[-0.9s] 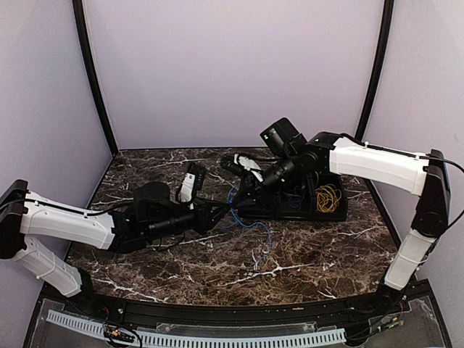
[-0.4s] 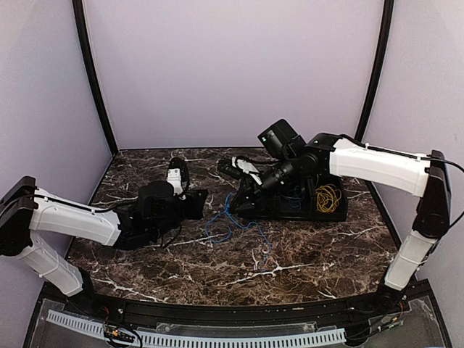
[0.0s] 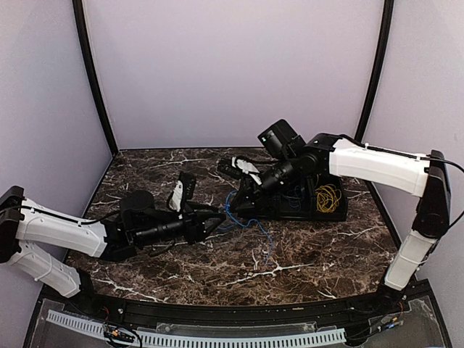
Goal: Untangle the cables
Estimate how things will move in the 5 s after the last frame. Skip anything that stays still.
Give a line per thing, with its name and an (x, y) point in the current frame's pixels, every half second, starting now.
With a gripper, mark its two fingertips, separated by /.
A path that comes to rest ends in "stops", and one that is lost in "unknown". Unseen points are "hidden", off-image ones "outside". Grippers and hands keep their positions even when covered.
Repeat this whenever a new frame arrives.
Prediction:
blue cable: (243, 224) (243, 224) (234, 217) (237, 214) (240, 211) (236, 216) (237, 224) (238, 225) (240, 226) (230, 227) (243, 197)
robot's left gripper: (217, 209)/(224, 216) (229, 210)/(232, 212) (227, 207)/(228, 208) (229, 200)/(231, 201) (229, 200)/(231, 200) (213, 190)/(215, 190) (191, 197)/(200, 201) (214, 205)/(226, 212) (222, 205)/(231, 211) (221, 205)/(228, 207) (174, 210)/(182, 209)
robot's right gripper: (231, 210)/(231, 210) (232, 209)/(232, 209) (231, 206)/(231, 206) (233, 199)/(233, 199) (233, 199)/(233, 199) (230, 212)/(230, 212) (231, 211)/(231, 211) (232, 211)/(232, 211) (234, 211)/(234, 211) (232, 212)/(232, 212) (237, 180)/(237, 179)

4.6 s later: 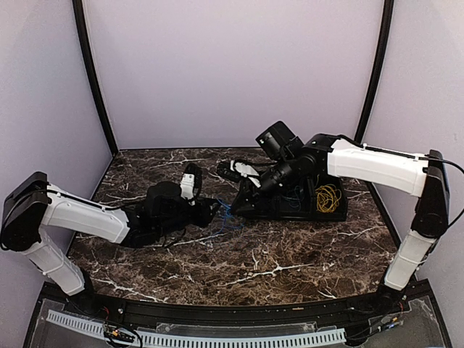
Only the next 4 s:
blue cable: (226, 220) (249, 188) (272, 155) (289, 151) (289, 182) (285, 175) (294, 162) (293, 179) (291, 194)
robot's left gripper: (212, 201)/(220, 202) (168, 212)/(176, 210) (171, 200)/(180, 198) (166, 198)/(175, 196) (165, 200)/(174, 197) (165, 201)/(174, 198) stops
robot's right gripper: (232, 213)/(232, 212) (255, 144)/(255, 144) (287, 113)/(287, 113) (297, 127)/(297, 127) (295, 160)/(295, 160) (294, 154)/(294, 154) (298, 131)/(299, 131) (298, 160)/(298, 159) (295, 183)/(299, 177)

